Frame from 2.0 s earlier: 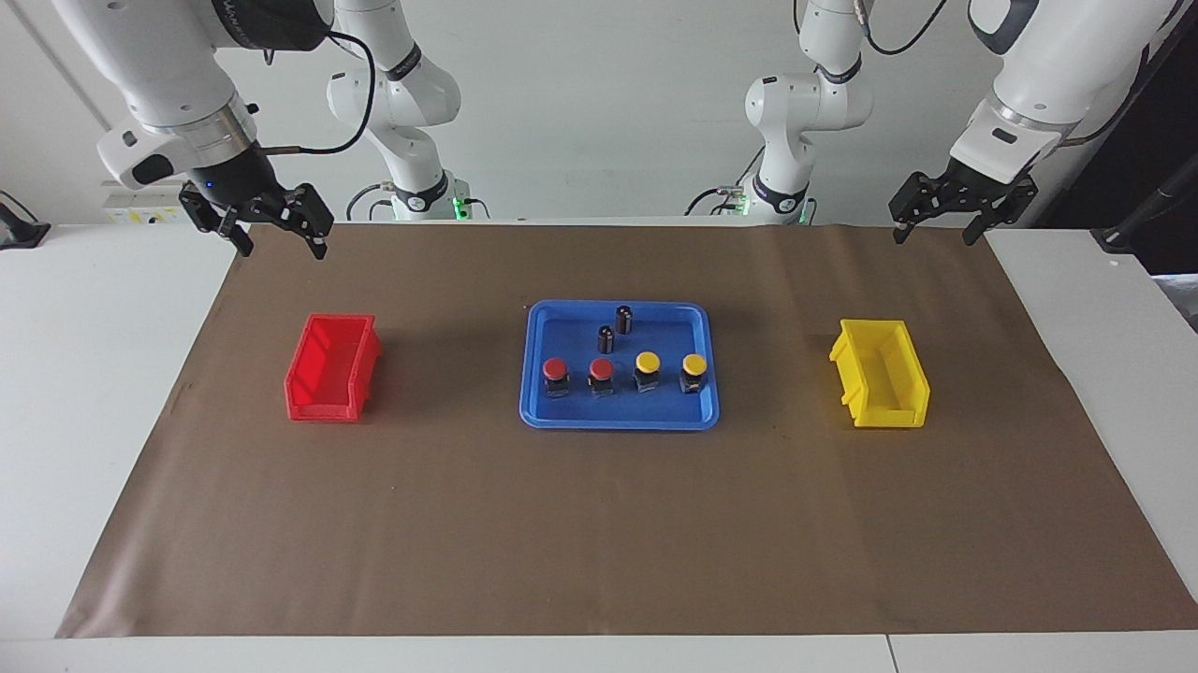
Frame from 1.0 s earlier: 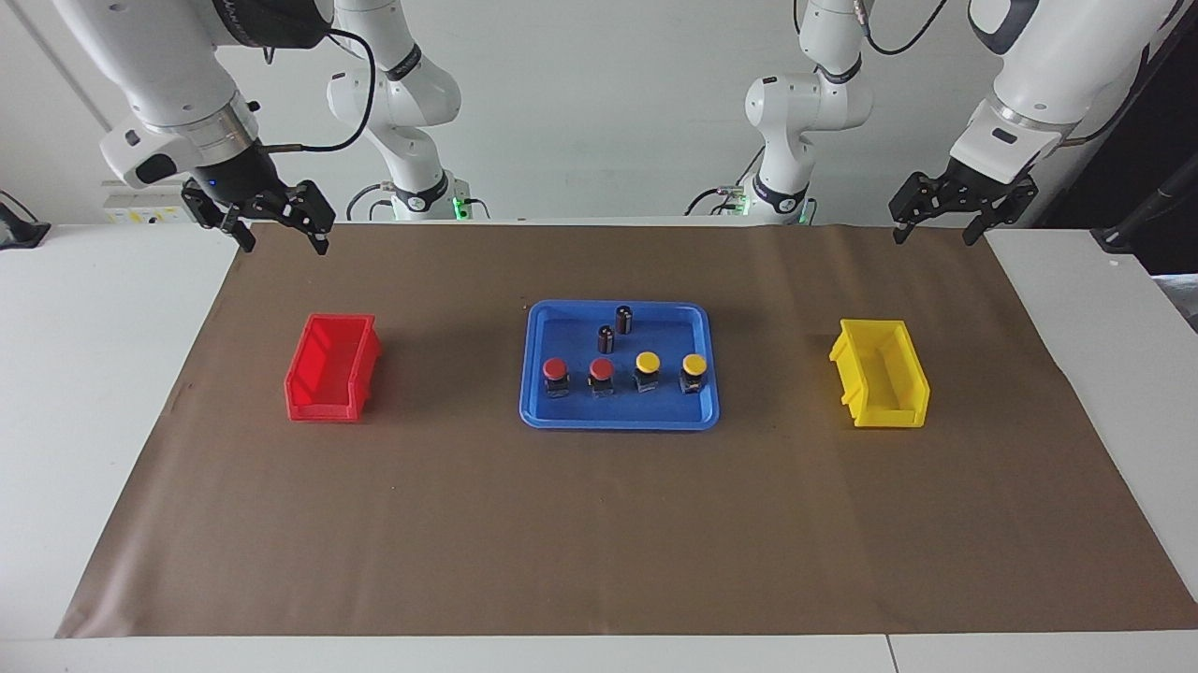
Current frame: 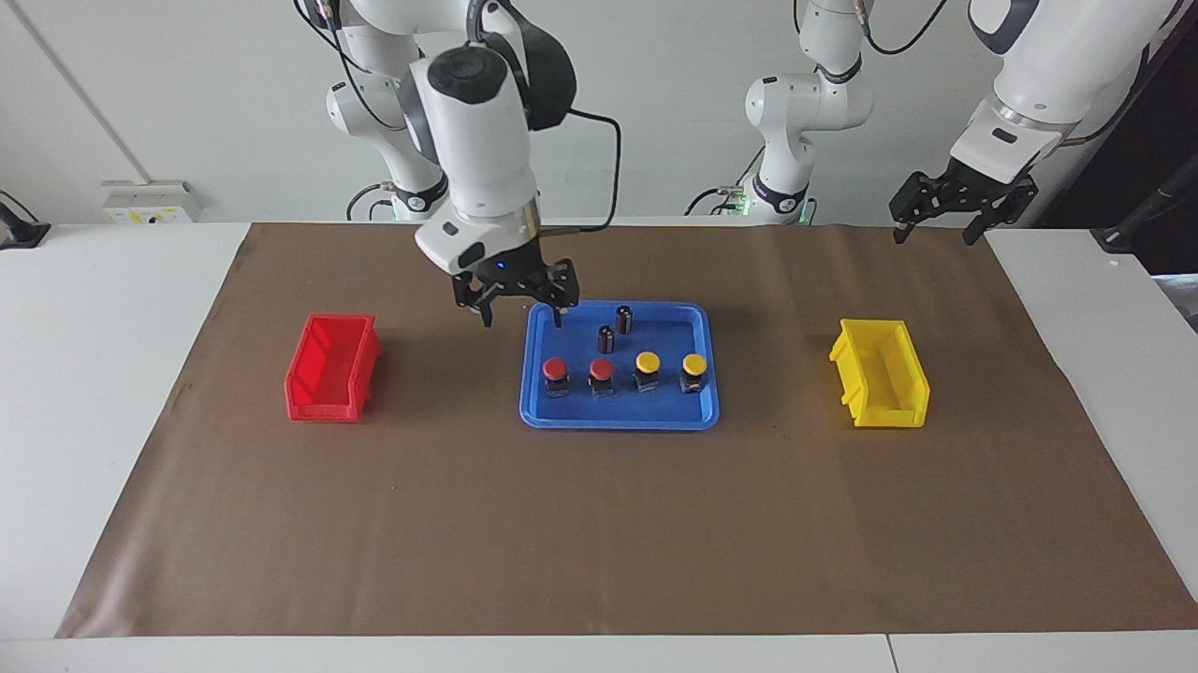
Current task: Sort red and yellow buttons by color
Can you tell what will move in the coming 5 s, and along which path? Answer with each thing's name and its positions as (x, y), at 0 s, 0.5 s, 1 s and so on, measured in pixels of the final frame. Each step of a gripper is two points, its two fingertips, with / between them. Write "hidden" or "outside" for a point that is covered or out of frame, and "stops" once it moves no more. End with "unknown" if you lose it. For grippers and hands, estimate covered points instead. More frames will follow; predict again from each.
red push button: (556, 376) (556, 376) (556, 376) (552, 374) (501, 366) (364, 354) (317, 352) (333, 354) stops
yellow push button: (693, 372) (693, 372) (693, 372) (693, 372) (693, 372) (693, 372) (693, 372) (693, 372) (695, 370) (736, 334) (930, 337)
robot's left gripper: (902, 239)/(967, 240) (902, 239)/(967, 240) (903, 242)/(968, 242) (901, 256)/(965, 254) (830, 292)/(891, 289) (686, 357)/(738, 353) (672, 367)/(720, 364) (668, 368)/(714, 365) (679, 372)/(702, 369) (721, 331)/(746, 327) (920, 328)/(946, 328)
robot's right gripper: (520, 348)/(582, 349) (526, 377)/(580, 380) (532, 374)/(577, 376) (544, 377)/(567, 378) (465, 352)/(492, 351) (262, 338)/(289, 333) (313, 357)/(337, 353) (320, 358)/(343, 355) (308, 358)/(349, 352) (277, 336)/(340, 325) (496, 327)/(559, 327)

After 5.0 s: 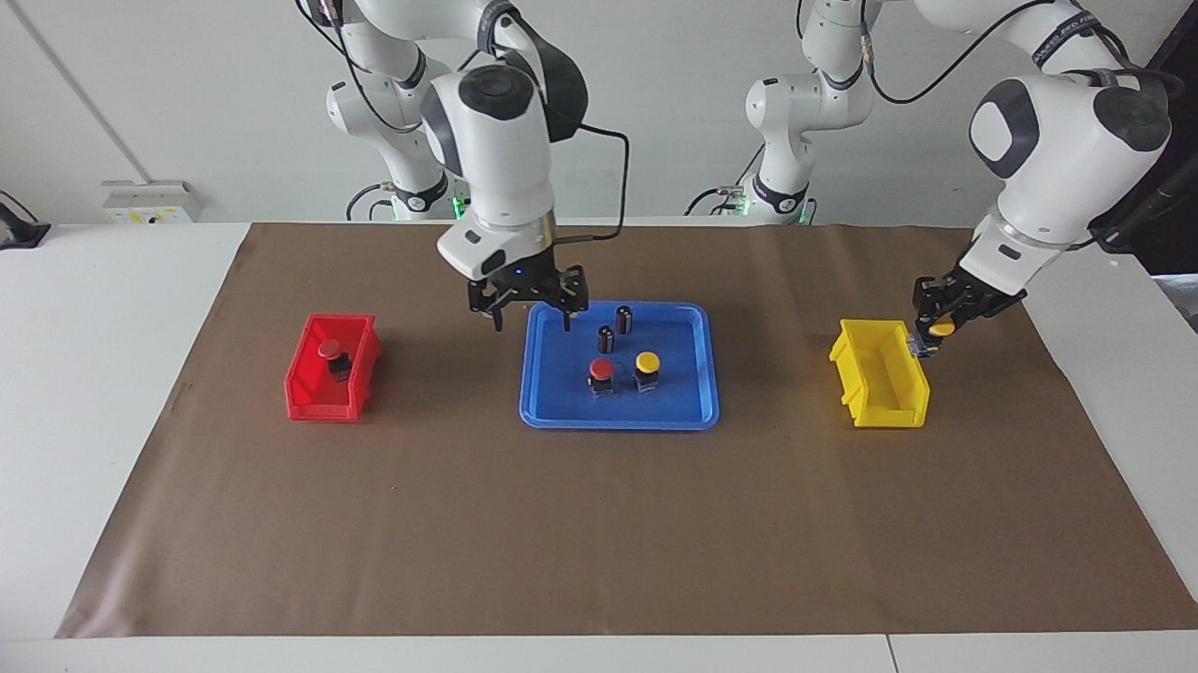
red push button: (601, 376) (601, 376) (601, 376) (578, 375) (491, 374) (368, 378) (308, 379) (322, 378) stops
yellow push button: (930, 336) (904, 349) (881, 354) stops
yellow push button: (646, 370) (646, 370) (646, 370) (646, 370) (646, 370) (646, 370) (646, 370) (646, 370) (652, 370) (794, 376) (885, 382)
robot's left gripper: (919, 327)/(945, 327) (899, 353)/(922, 354) (872, 349)/(894, 349) (868, 351)/(903, 352) (903, 277)/(966, 282) (835, 304)/(899, 306) (661, 371)/(714, 367) (623, 365)/(673, 361) (637, 373)/(661, 370) (759, 374)/(783, 371) (904, 379)/(930, 378)
robot's right gripper: (494, 326)/(556, 326) (575, 378)/(629, 380) (574, 379)/(620, 381) (580, 376)/(614, 378) (543, 380)/(567, 381) (292, 365)/(320, 362) (287, 380)/(313, 376) (303, 378)/(328, 375) (310, 382)/(337, 378) (249, 338)/(314, 329) (192, 241)/(268, 239)

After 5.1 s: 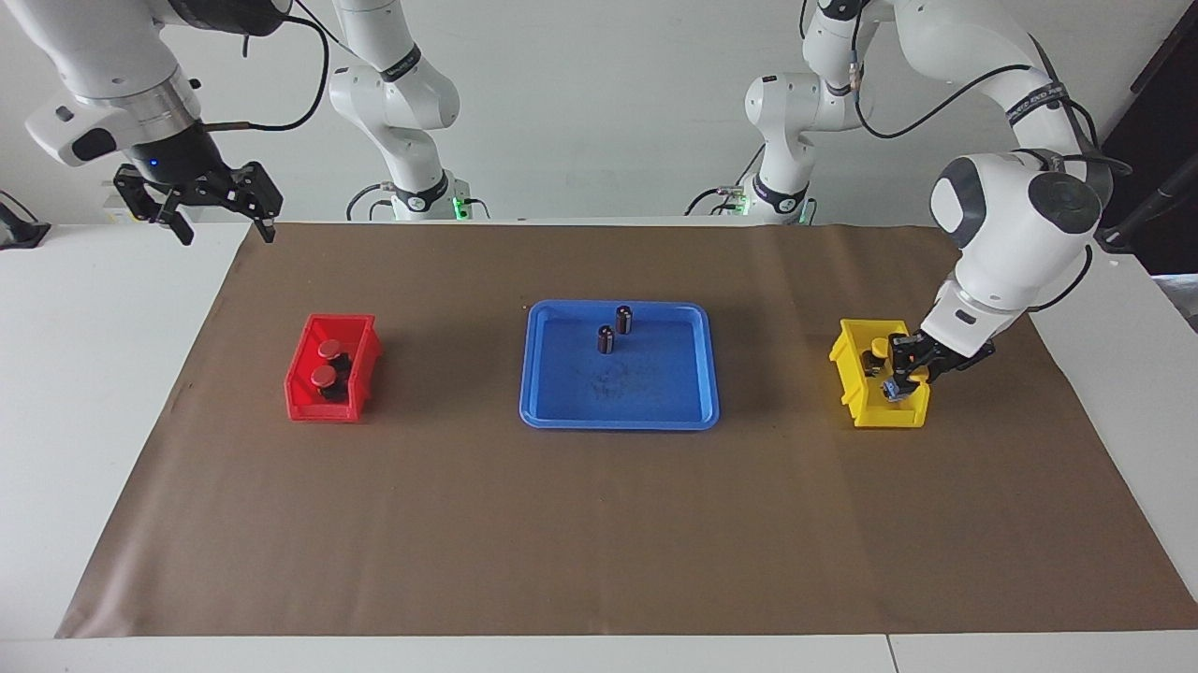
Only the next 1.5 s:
robot's left gripper: (901, 380)/(927, 380) (893, 385)/(918, 386) (878, 386)/(909, 387) (902, 350)/(962, 353)

